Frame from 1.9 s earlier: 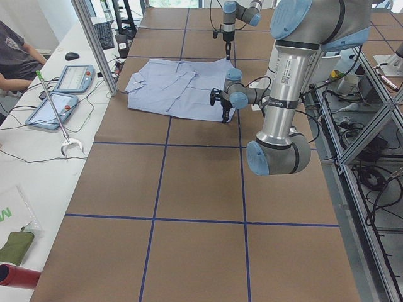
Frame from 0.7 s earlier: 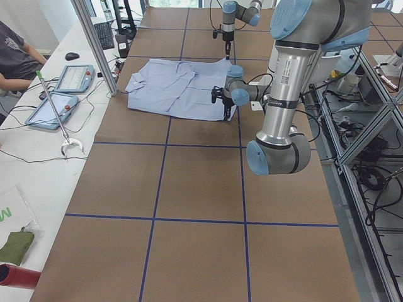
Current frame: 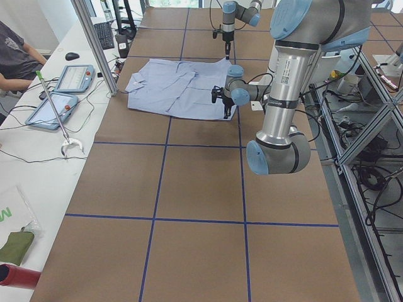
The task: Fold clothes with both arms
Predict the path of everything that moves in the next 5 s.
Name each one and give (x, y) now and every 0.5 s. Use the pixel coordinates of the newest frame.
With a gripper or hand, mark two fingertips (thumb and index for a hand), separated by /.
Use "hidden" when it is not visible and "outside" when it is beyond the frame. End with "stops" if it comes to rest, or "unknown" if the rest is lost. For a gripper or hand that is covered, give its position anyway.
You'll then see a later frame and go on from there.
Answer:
light blue shirt: (181, 89) (182, 88) (183, 88) (187, 89) (190, 91) (192, 93) (191, 93) (191, 93) (191, 93) stops
robot's left gripper: (226, 119)/(226, 118) (226, 114)/(226, 114) (229, 113)/(229, 113) (237, 110)/(237, 110) (242, 111)/(242, 111) (241, 113)/(241, 113) (241, 115)/(241, 115) (240, 115)/(240, 115) (240, 114)/(240, 113) (240, 112)/(240, 112) (241, 107)/(241, 107)
robot's right gripper: (228, 60)/(228, 60) (227, 59)/(227, 59) (228, 57)/(228, 57) (230, 55)/(230, 55) (229, 55)/(229, 55) (229, 54)/(229, 54) (228, 54)/(228, 54) (228, 53)/(228, 53) (227, 52)/(227, 52) (225, 49)/(225, 49) (227, 46)/(227, 46)

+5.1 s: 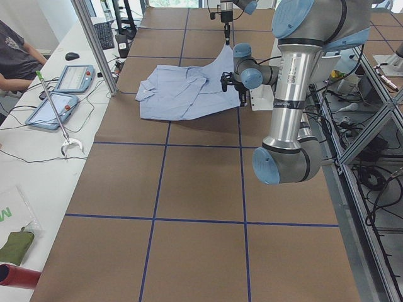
light blue shirt: (193, 90) (195, 92) (197, 93) (197, 95) (191, 96) (188, 96) (185, 95) (183, 94) stops
robot's left gripper: (242, 106)/(242, 106) (250, 97)/(250, 97) (256, 93)/(256, 92) (242, 91)/(242, 91) (218, 94)/(218, 94) (201, 99)/(201, 99) (185, 104)/(185, 104) (175, 110)/(175, 110) (169, 116)/(169, 115) (166, 117)/(166, 117) (164, 119)/(164, 119)
robot's right gripper: (228, 45)/(228, 45) (233, 42)/(233, 42) (234, 39)/(234, 39) (222, 42)/(222, 42) (210, 42)/(210, 42) (198, 45)/(198, 45) (186, 47)/(186, 47) (180, 50)/(180, 50) (174, 54)/(174, 54) (170, 57)/(170, 57) (170, 58)/(170, 58)

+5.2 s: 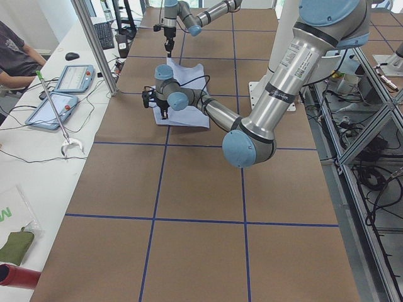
light blue shirt: (181, 95) (181, 96) (181, 97) (181, 97) (181, 98) (181, 98) (182, 98) (182, 97) (191, 94) (207, 89) (216, 86)
robot's left gripper: (164, 119)/(164, 119) (164, 118)/(164, 117) (164, 121)/(163, 112) (165, 116)/(163, 102) (166, 111)/(164, 98) (166, 109)/(164, 96) (166, 109)/(164, 95) (167, 109)/(164, 95) (168, 107)/(166, 93) stops
robot's right gripper: (170, 58)/(170, 58) (170, 58)/(170, 58) (169, 58)/(172, 56) (180, 60)/(183, 57) (196, 65)/(198, 62) (199, 68)/(201, 64) (200, 69)/(201, 66) (202, 67)/(202, 67) (221, 62)/(221, 62) (245, 63)/(245, 63) (254, 62)/(255, 61)

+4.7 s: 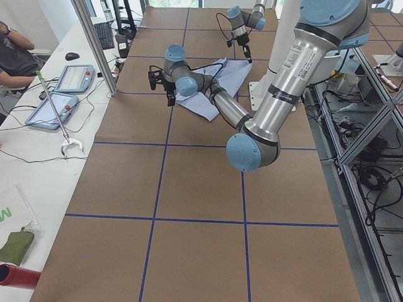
light blue shirt: (213, 87) (217, 86) (218, 86) (218, 86) (218, 86) (218, 86) (218, 86) (218, 85) (215, 86) (205, 88) (196, 90)
robot's left gripper: (170, 106)/(167, 92) (174, 107)/(171, 93) (201, 104)/(197, 91) (216, 112)/(212, 100) (214, 118)/(210, 107) (215, 120)/(210, 111) (215, 121)/(211, 113) (213, 117)/(213, 116) (208, 113)/(208, 112) (181, 107)/(181, 107) (157, 99)/(157, 99)
robot's right gripper: (251, 63)/(251, 63) (251, 62)/(252, 59) (230, 54)/(233, 51) (219, 48)/(223, 47) (218, 47)/(222, 47) (218, 48)/(222, 47) (218, 47)/(221, 47) (217, 47)/(221, 47) (215, 46)/(219, 45) (212, 43)/(217, 43) (211, 42)/(215, 42)

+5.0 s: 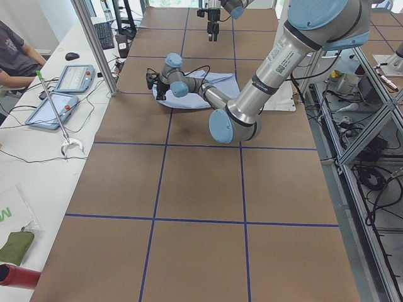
light blue shirt: (196, 90) (192, 91) (188, 91) (186, 92) stops
robot's left gripper: (159, 100)/(158, 100) (148, 92)/(148, 92) (145, 94)/(145, 93) (145, 94)/(145, 94) (144, 95)/(144, 93) (152, 97)/(151, 84) (163, 101)/(162, 87) (174, 101)/(173, 86) stops
robot's right gripper: (211, 42)/(215, 42) (210, 42)/(215, 42) (210, 42)/(214, 42) (210, 43)/(214, 43) (210, 43)/(214, 43) (209, 47)/(212, 46) (206, 54)/(208, 51) (198, 63)/(200, 57) (194, 73)/(195, 65) (191, 81)/(191, 72) (190, 86)/(190, 76)

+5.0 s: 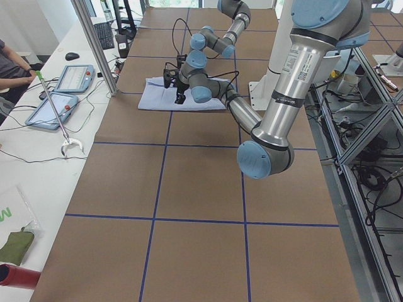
person's hand: (31, 74)/(34, 77) (33, 72)/(35, 75) (34, 71)/(36, 74) (30, 70)/(32, 74) (26, 69)/(28, 73) (22, 68)/(25, 73) outside outside outside outside (8, 58)/(10, 62)
robot's left gripper: (176, 103)/(175, 88) (177, 102)/(176, 87) (179, 101)/(177, 86) (181, 99)/(179, 84) (183, 98)/(180, 83) (183, 98)/(181, 83) (184, 99)/(181, 85) (185, 99)/(182, 85) (185, 99)/(182, 84) (185, 96)/(183, 81) (185, 93)/(183, 78)
robot's right gripper: (190, 86)/(190, 76) (191, 87)/(190, 76) (191, 84)/(190, 73) (191, 76)/(189, 66) (192, 67)/(190, 57) (196, 72)/(192, 62) (203, 79)/(198, 70) (204, 81)/(199, 71) (202, 80)/(197, 70) (195, 73)/(191, 63) (191, 67)/(187, 57)

